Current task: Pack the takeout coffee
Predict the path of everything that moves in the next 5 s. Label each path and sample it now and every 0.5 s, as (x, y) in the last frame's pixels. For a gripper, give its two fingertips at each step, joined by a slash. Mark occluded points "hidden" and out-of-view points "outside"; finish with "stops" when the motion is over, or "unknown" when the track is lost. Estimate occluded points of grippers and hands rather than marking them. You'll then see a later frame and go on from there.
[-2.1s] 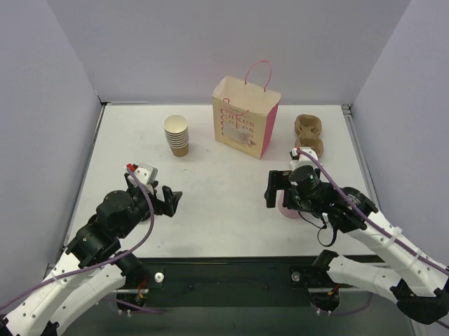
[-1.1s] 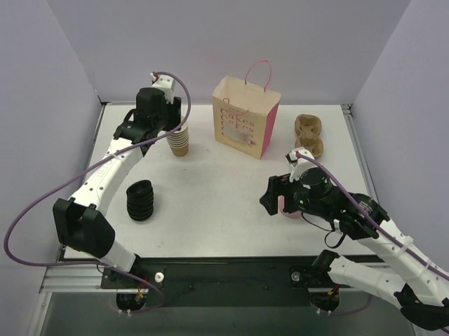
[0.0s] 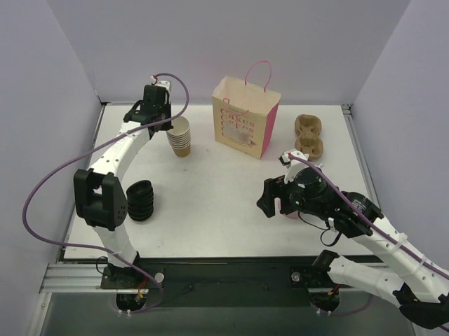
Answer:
brown paper cup: (179, 130) (179, 127) (178, 120) (177, 118) (189, 152) (206, 192) (207, 197) stops
robot's left gripper: (164, 123)/(166, 123) (166, 120)/(167, 120) (165, 112)/(166, 112) (162, 103)/(163, 103) (180, 150)/(181, 150) (195, 185)/(195, 185) (194, 186)/(195, 186) (172, 162)/(186, 163) (142, 174)/(156, 176) (143, 182)/(153, 184) (143, 182)/(152, 184)
robot's right gripper: (258, 203)/(276, 195) (257, 202)/(275, 195) (256, 203)/(274, 195) (258, 202)/(276, 195) (268, 208)/(284, 203) (268, 211)/(285, 206) (270, 214)/(287, 209) (272, 216)/(289, 210) stops

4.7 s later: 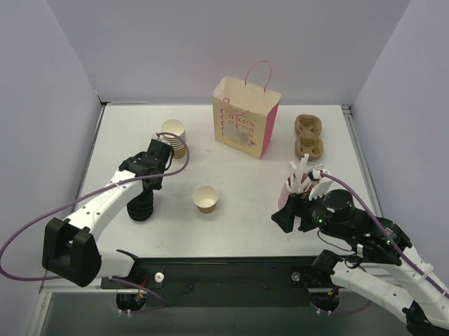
black cup lid: (140, 190) (140, 190) (140, 190) (140, 190) (141, 189) (142, 189) (147, 186) (175, 168) (194, 166) (203, 165) (205, 166)
robot's left gripper: (143, 182)/(152, 184) (144, 182)/(152, 184) (144, 182)/(151, 185) (143, 183)/(150, 185) (143, 184)/(147, 185) (143, 184)/(146, 185) (144, 175)/(148, 176) (185, 163)/(189, 164) (197, 167)/(198, 167) stops
robot's right gripper: (272, 216)/(289, 212) (273, 216)/(289, 211) (273, 216)/(290, 211) (273, 216)/(290, 211) (274, 217)/(291, 212) (274, 216)/(291, 211) (272, 213)/(289, 209) (258, 184)/(275, 184) (222, 177)/(233, 182) (212, 178)/(218, 181) (220, 172)/(226, 176)

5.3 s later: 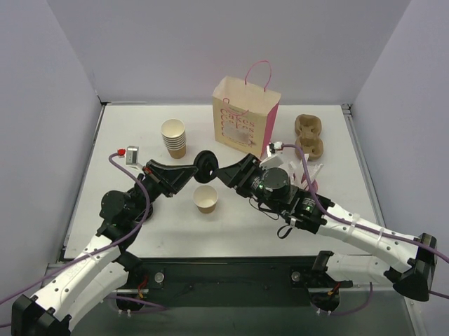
black cup lid: (206, 167) (205, 171) (206, 175) (208, 181) (204, 193) (205, 196) (205, 196) (203, 194) stops
robot's left gripper: (196, 166)/(196, 167) (196, 171)/(196, 171) (191, 177)/(195, 179) (165, 171)/(182, 172) (152, 180)/(172, 180) (152, 182)/(172, 181) (152, 182)/(172, 182) (158, 184)/(177, 184) (171, 193)/(187, 192) (179, 198)/(191, 197) (180, 197)/(191, 196)
robot's right gripper: (216, 173)/(222, 177) (214, 176)/(214, 176) (219, 176)/(219, 177) (218, 178)/(219, 178) (212, 191)/(213, 191) (213, 192)/(214, 192) (213, 192)/(213, 192) (207, 193)/(216, 191) (205, 189)/(217, 187) (204, 195)/(213, 193) (206, 193)/(213, 192)

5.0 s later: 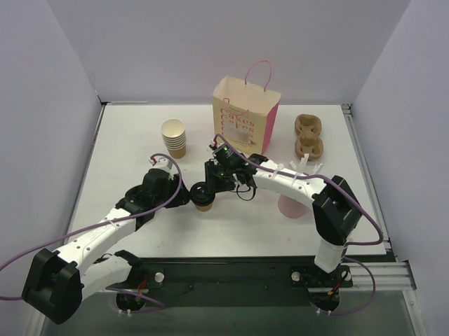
brown paper cup: (203, 197) (203, 195) (203, 195) (204, 194) (204, 192) (205, 192) (206, 192) (209, 191) (212, 191) stops
black cup lid: (202, 193) (202, 192) (202, 191) (204, 190) (204, 189) (205, 188) (206, 188) (209, 188) (212, 188) stops
robot's left gripper: (180, 198)/(191, 196) (175, 195)/(190, 192) (184, 189)/(199, 187) (190, 186)/(201, 185) (193, 185)/(203, 185) (194, 185)/(203, 185) (195, 185)/(203, 184) (198, 185)/(207, 184) (202, 184)/(210, 184) stops
robot's right gripper: (206, 193)/(213, 193) (206, 191)/(212, 191) (206, 191)/(212, 190) (211, 190)/(219, 189) (216, 188)/(221, 187) (217, 190)/(220, 190) (216, 191)/(219, 192) (225, 189)/(229, 189) (224, 182)/(227, 182) (224, 186)/(226, 186) (224, 186)/(226, 187)

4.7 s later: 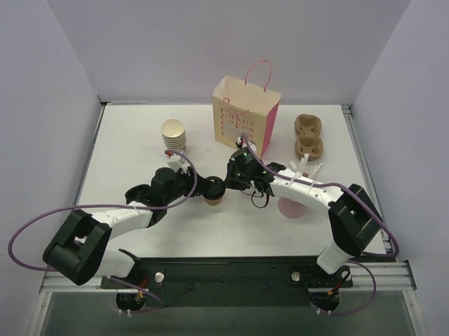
robot's left gripper: (204, 184)/(211, 184) (203, 187)/(213, 187) (199, 172)/(214, 172) (151, 169)/(174, 164) (149, 184)/(172, 182) (149, 183)/(172, 182) (149, 183)/(172, 182) (157, 183)/(177, 183) (186, 184)/(201, 184) (192, 184)/(206, 183) (195, 184)/(209, 183)
robot's right gripper: (224, 186)/(226, 187) (226, 188)/(231, 188) (222, 188)/(234, 187) (203, 185)/(220, 180) (202, 190)/(218, 185) (204, 190)/(216, 185) (199, 192)/(215, 186) (208, 191)/(224, 186) (223, 194)/(235, 193) stops

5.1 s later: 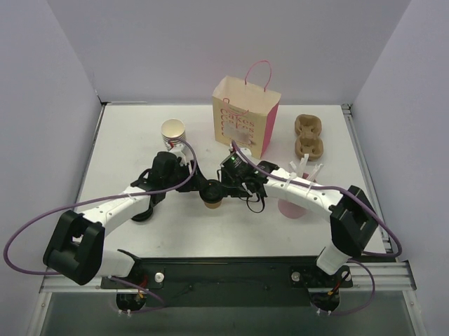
brown paper cup: (212, 194) (212, 194) (211, 194) (211, 195) (211, 195) (210, 196) (240, 173) (275, 157) (274, 163) (271, 167) (271, 167)
black cup lid: (212, 191) (212, 191) (211, 192) (211, 192) (211, 192) (211, 193) (241, 171) (276, 154) (275, 160) (272, 164) (272, 164)
robot's left gripper: (195, 184)/(209, 183) (195, 185)/(209, 184) (193, 185)/(207, 184) (181, 159)/(199, 158) (161, 182)/(180, 183) (159, 183)/(179, 184) (158, 183)/(179, 184) (159, 183)/(179, 185) (159, 183)/(179, 185) (159, 182)/(179, 185) (159, 191)/(182, 191)
robot's right gripper: (224, 195)/(235, 195) (224, 197)/(233, 198) (224, 194)/(236, 194) (219, 183)/(229, 183) (215, 191)/(223, 191) (219, 193)/(220, 193) (251, 170)/(252, 170) (286, 153)/(287, 153) (283, 158)/(284, 158) (278, 161)/(286, 162) (277, 108)/(289, 114)

